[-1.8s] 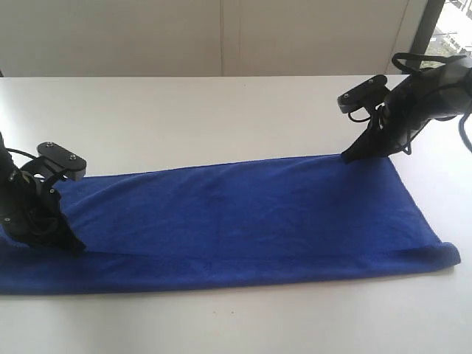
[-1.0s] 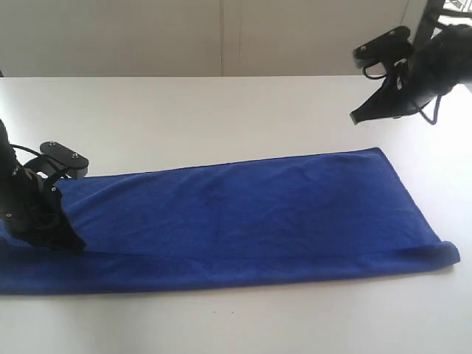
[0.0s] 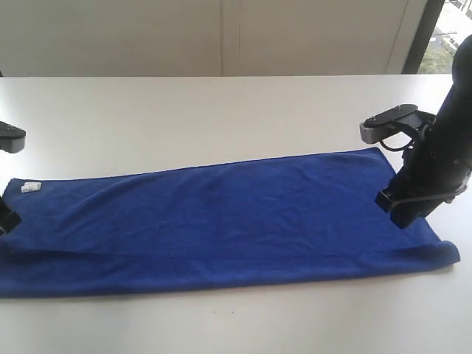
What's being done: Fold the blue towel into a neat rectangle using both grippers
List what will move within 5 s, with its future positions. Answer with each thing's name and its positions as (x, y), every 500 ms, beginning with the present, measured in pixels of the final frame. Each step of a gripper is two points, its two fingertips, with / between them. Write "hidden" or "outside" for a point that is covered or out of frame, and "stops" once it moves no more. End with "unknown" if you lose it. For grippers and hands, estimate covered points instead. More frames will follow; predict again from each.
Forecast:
robot's left gripper: outside outside/(18, 233) outside/(7, 240) outside/(15, 248) (2, 255)/(4, 256) outside outside outside outside outside outside
robot's right gripper: (394, 225)/(416, 213) (406, 216)/(432, 209) (402, 214)/(427, 208) (400, 212)/(426, 206) (398, 210)/(424, 205) (394, 212)/(419, 208) (412, 242)/(436, 234) (420, 241)/(447, 232) (425, 238)/(436, 235) (449, 272)/(450, 271) (456, 283)/(457, 283)

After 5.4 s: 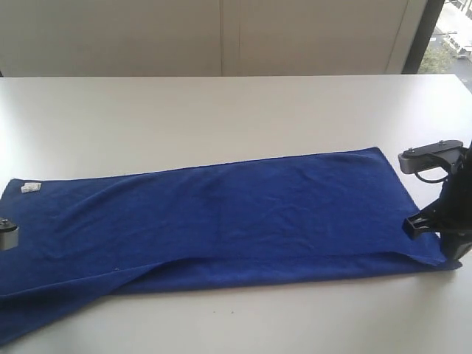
blue towel: (215, 229) (215, 229) (215, 229) (215, 229) (215, 229) (215, 229) (215, 229) (215, 229) (215, 229) (218, 232) (222, 239)
robot's left gripper: outside (6, 282)/(30, 289) (33, 231)/(46, 232) (57, 240)/(59, 240) (76, 265)/(77, 266) (77, 270)/(79, 270) stops
robot's right gripper: (449, 259)/(450, 259) (433, 240)/(434, 240) (401, 249)/(411, 244) (405, 253)/(416, 241) (409, 260)/(417, 246) (424, 265)/(430, 250) (425, 272)/(431, 257) (424, 265)/(429, 255) (427, 260)/(427, 260) (461, 282)/(461, 282) (471, 284)/(471, 284)

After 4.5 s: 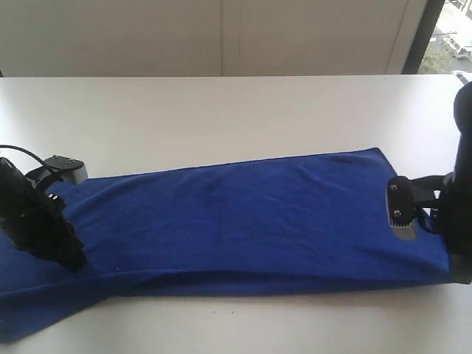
blue towel: (218, 232) (222, 239) (225, 242) (225, 242) (226, 241) (223, 236) (222, 235) (221, 234) (218, 242) stops
robot's left gripper: (76, 270)/(78, 271) (76, 270)/(78, 271) (70, 241)/(72, 242) (3, 324)/(5, 325) outside outside outside (1, 313)/(3, 314) outside outside outside/(1, 226)
robot's right gripper: (461, 282)/(461, 282) (471, 284)/(471, 284) (385, 198)/(385, 198) (370, 196)/(370, 196) (365, 202)/(365, 202) (360, 193)/(360, 193) (359, 192)/(359, 192) (358, 191)/(359, 191) (358, 190)/(358, 190) (358, 190)/(358, 190) (361, 172)/(361, 172)

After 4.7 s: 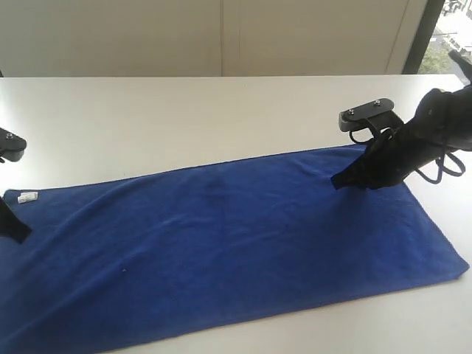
blue towel: (217, 246) (218, 241) (220, 236) (221, 232) (223, 231) (223, 232) (224, 231) (230, 228) (236, 225) stops
robot's left gripper: outside (8, 216)/(10, 217) (16, 201)/(19, 202) (15, 201)/(17, 202) (19, 195)/(21, 196) outside outside outside outside (11, 154)/(14, 154) (11, 154)/(15, 155)
robot's right gripper: (358, 188)/(358, 188) (360, 156)/(360, 156) (348, 157)/(348, 157) (358, 156)/(358, 156) (360, 156)/(360, 156) (361, 153)/(361, 153) (366, 164)/(366, 164) (389, 164)/(389, 164) (418, 142)/(418, 142) (442, 183)/(443, 183) (424, 199)/(446, 195)

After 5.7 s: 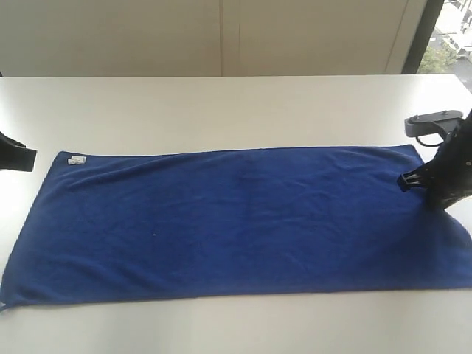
blue towel: (238, 223) (265, 223) (241, 223) (204, 223) (167, 223) (166, 223) (170, 223) (183, 223) (196, 223) (220, 224) (258, 226)
robot's right gripper: (430, 211)/(439, 210) (457, 199)/(458, 199) (339, 178)/(340, 178) (190, 135)/(191, 135) (111, 142)/(112, 142) (87, 158)/(118, 148) (98, 153)/(133, 135) (165, 162)/(186, 141) (257, 211)/(259, 208) (319, 212)/(321, 210) (349, 220)/(352, 218)

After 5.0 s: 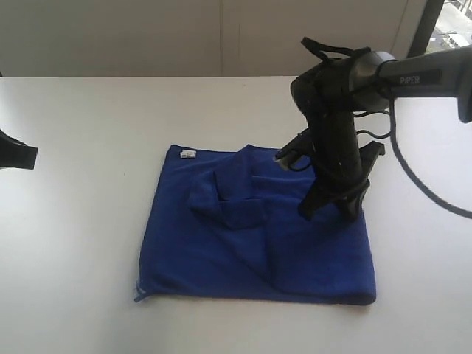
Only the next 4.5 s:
robot's left gripper: (14, 149)/(17, 149) (41, 173)/(44, 173) (119, 225)/(121, 225) (127, 224)/(129, 224) (131, 221)/(133, 222) (131, 221)/(133, 222) (132, 220)/(134, 221) (113, 216)/(115, 217) (87, 230)/(89, 231) (87, 230)/(89, 231)
robot's right gripper: (349, 220)/(352, 218) (333, 178)/(335, 176) (278, 204)/(280, 191) (273, 209)/(276, 197) (252, 219)/(254, 213) (245, 203)/(250, 190) (257, 211)/(256, 191) (252, 199)/(250, 178) (227, 218)/(223, 196) (216, 220)/(224, 201)

